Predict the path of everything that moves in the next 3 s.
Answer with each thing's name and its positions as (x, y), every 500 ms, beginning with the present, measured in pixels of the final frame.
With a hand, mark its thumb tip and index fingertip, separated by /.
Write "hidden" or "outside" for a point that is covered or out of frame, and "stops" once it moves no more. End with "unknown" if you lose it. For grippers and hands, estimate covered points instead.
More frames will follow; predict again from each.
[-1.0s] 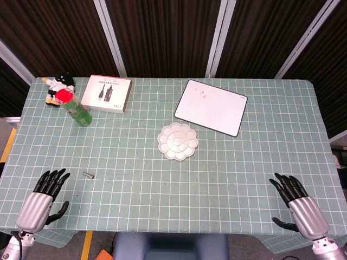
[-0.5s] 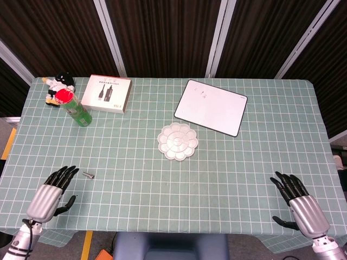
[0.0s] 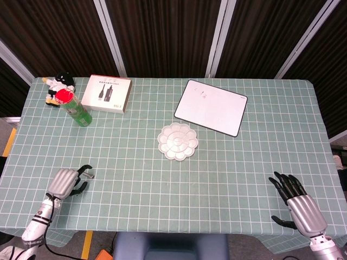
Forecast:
small metal bolt: (88, 175) (88, 175) (88, 176) (91, 177) (95, 179) (96, 182) (97, 183)
left robot hand: (86, 183)/(91, 167) (85, 179)/(88, 170) (84, 178)/(86, 173) (85, 177)/(86, 174) (90, 179)/(92, 175) (92, 182)/(95, 175) (89, 183)/(97, 164)

